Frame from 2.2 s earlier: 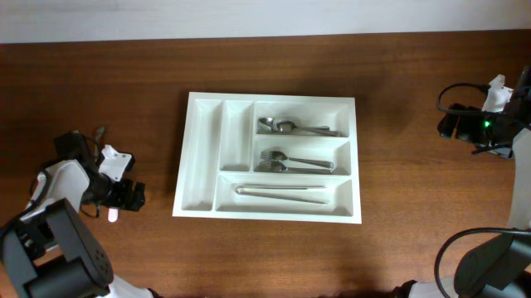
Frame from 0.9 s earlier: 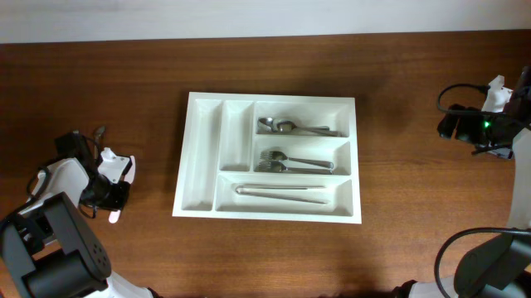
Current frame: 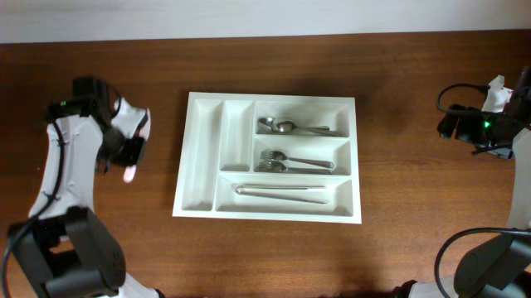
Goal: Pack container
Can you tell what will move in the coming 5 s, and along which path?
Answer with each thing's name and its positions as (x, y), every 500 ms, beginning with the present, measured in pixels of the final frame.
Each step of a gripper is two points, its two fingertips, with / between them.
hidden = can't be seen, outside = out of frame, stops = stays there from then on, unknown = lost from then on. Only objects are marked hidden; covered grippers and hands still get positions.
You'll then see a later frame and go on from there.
pale pink plastic knife: (139, 146) (175, 119) (213, 101) (214, 107) (211, 115) (210, 123) (207, 140) stops
robot's left gripper: (133, 165)/(137, 166) (220, 116)/(225, 116) (218, 117)/(224, 117) (211, 123)/(216, 123) (207, 136)/(212, 136) (203, 138)/(208, 138) (196, 154)/(214, 155) (126, 110)/(170, 106) (86, 137)/(127, 130) (76, 150)/(114, 149) (85, 140)/(122, 140)

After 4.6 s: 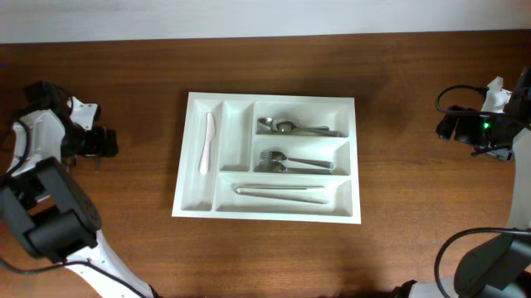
small metal teaspoon: (98, 147) (98, 147) (99, 147) (103, 147) (112, 147) hidden hidden (248, 142) stops
robot's left gripper: (80, 151)/(118, 150) (87, 141)/(122, 141) (92, 146)/(122, 145) (107, 147)/(107, 147) (125, 144)/(125, 144) (225, 102)/(225, 102) (248, 139)/(248, 139) (220, 119)/(242, 122) (78, 99)/(105, 96) (26, 131)/(48, 126) (54, 149)/(77, 147)

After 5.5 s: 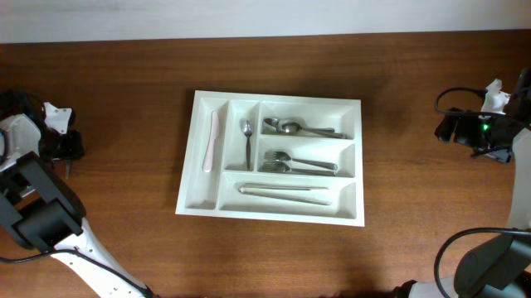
small metal teaspoon: (71, 152) (75, 152) (117, 121) (204, 107) (250, 130) (252, 137) stops
robot's left gripper: (68, 155)/(83, 153) (79, 157)/(79, 157) (116, 118)/(116, 118) (226, 103)/(226, 103) (252, 136)/(252, 136) (228, 120)/(257, 126) (163, 47)/(204, 52) (109, 74)/(158, 78) (112, 168)/(161, 167) (102, 176)/(154, 173) (102, 176)/(154, 173)
robot's right gripper: (438, 131)/(478, 145) (438, 131)/(478, 145) (441, 126)/(482, 139) (441, 127)/(482, 140) (441, 128)/(481, 142) (442, 124)/(483, 137) (414, 81)/(458, 78) (421, 103)/(471, 99) (395, 185)/(443, 183) (374, 195)/(418, 188) (372, 206)/(418, 196)

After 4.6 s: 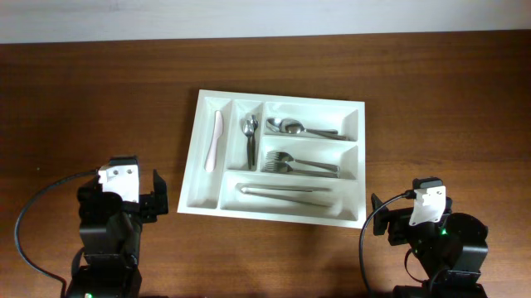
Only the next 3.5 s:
robot's left gripper: (102, 176)/(154, 173) (102, 176)/(154, 173) (102, 176)/(153, 173) (102, 177)/(154, 173) (103, 203)/(158, 201) (128, 190)/(175, 189) stops
robot's right gripper: (373, 195)/(417, 188) (376, 204)/(424, 193) (375, 183)/(421, 178) stops

